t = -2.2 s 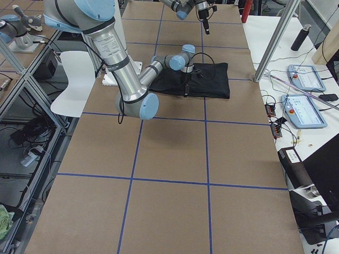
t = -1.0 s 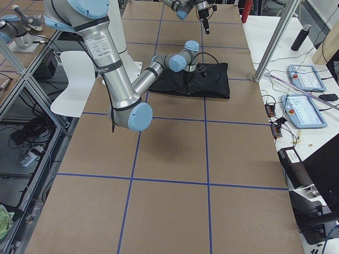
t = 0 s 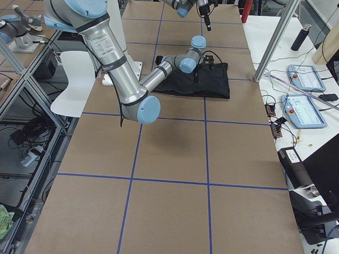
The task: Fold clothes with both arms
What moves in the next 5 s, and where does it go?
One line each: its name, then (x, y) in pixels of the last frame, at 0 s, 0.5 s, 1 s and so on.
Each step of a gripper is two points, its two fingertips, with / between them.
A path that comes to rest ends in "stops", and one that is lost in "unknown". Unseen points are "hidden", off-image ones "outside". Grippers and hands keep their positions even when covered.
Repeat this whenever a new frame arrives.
robot's right gripper: (195, 72)/(196, 83) (187, 62)/(183, 73) (173, 67)/(168, 77) (167, 74)/(161, 84) (161, 78)/(156, 87) (159, 79)/(154, 88) stops

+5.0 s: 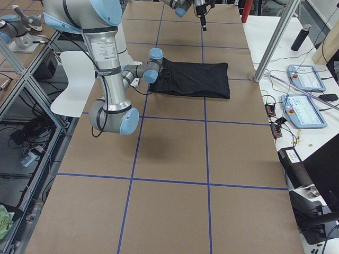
robot's left gripper: (205, 31)/(205, 31) (205, 31)/(205, 31) (204, 31)/(205, 31) (204, 31)/(205, 31) (204, 31)/(205, 31) (204, 31)/(205, 31) (204, 31)/(205, 31) (203, 31)/(204, 31) (188, 41)/(190, 41) (171, 52)/(173, 52) (162, 56)/(164, 57)
robot's right gripper: (159, 81)/(154, 89) (159, 81)/(154, 90) (159, 81)/(153, 90) (158, 82)/(153, 91) (158, 83)/(154, 91) (158, 85)/(155, 89) (157, 87)/(157, 87) (159, 84)/(159, 84) (161, 80)/(160, 80) stops

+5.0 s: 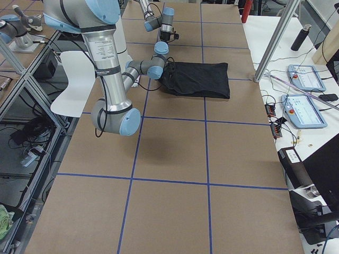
black T-shirt: (192, 78) (192, 78) (192, 78) (192, 78) (193, 78) (190, 78) (188, 77) (185, 77) (185, 76) (192, 77) (197, 77)
robot's left gripper: (162, 56)/(164, 57) (159, 58)/(161, 59) (157, 59)/(159, 60) (158, 60)/(158, 61) (160, 57)/(160, 57) (158, 54)/(158, 54) (151, 50)/(151, 50) (153, 45)/(153, 44) (170, 44)/(170, 44) (193, 49)/(193, 49) (205, 51)/(205, 51)
robot's right gripper: (161, 79)/(161, 79) (161, 79)/(161, 79) (161, 78)/(161, 79) (162, 78)/(161, 78) (161, 77)/(160, 77) (156, 74)/(155, 75) (148, 75)/(147, 75) (157, 74)/(157, 75) (175, 69)/(175, 70) (190, 70)/(189, 70) (203, 75)/(203, 75)

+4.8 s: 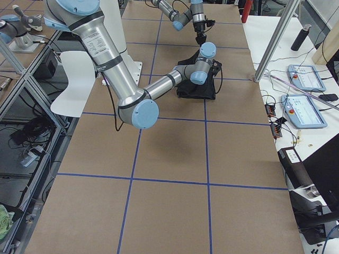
robot's left gripper: (202, 50)/(202, 50) (209, 55)/(209, 55) (210, 57)/(211, 57) (211, 57)/(211, 57) (213, 55)/(217, 54) (215, 49)/(221, 48) (215, 43)/(220, 43) (217, 38)/(222, 38) (217, 36)/(222, 35) stops
robot's right gripper: (200, 72)/(199, 72) (210, 79)/(210, 80) (213, 81)/(213, 82) (214, 81)/(213, 82) (218, 76)/(213, 83) (215, 68)/(208, 78) (209, 70)/(205, 80) (207, 74)/(204, 83) (203, 76)/(200, 85) (208, 79)/(206, 88) (213, 84)/(211, 93)

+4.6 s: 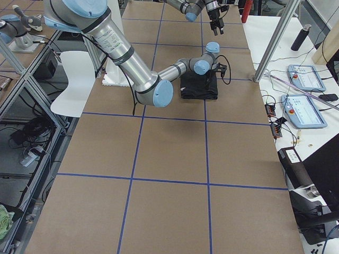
robot's left gripper: (216, 36)/(222, 34) (216, 35)/(222, 33) (215, 34)/(221, 33) (213, 33)/(218, 32) (211, 29)/(216, 30) stops
robot's right gripper: (209, 80)/(207, 89) (214, 84)/(212, 93) (218, 81)/(216, 90) (214, 70)/(213, 80) (206, 67)/(205, 76) (205, 70)/(204, 78) (206, 74)/(206, 82) (207, 77)/(207, 84) (210, 78)/(210, 84) (212, 80)/(212, 84) (208, 77)/(208, 82)

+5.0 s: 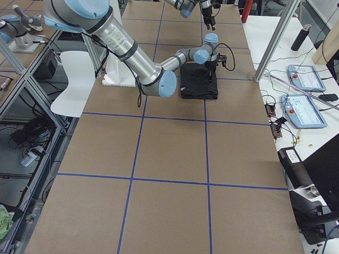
robot's left gripper: (209, 30)/(213, 31) (209, 30)/(213, 31) (209, 30)/(213, 30) (209, 30)/(213, 31) (209, 30)/(213, 31) (209, 30)/(213, 30) (209, 30)/(213, 30) (210, 29)/(214, 30) (214, 23)/(215, 25) (214, 15)/(213, 18) (210, 3)/(206, 7)
robot's right gripper: (208, 77)/(208, 82) (210, 81)/(210, 83) (211, 82)/(211, 84) (208, 81)/(208, 83) (209, 82)/(209, 84) (211, 85)/(211, 86) (215, 87)/(215, 88) (227, 86)/(227, 87) (238, 94)/(238, 95) (237, 106)/(237, 118) (224, 130)/(226, 145)

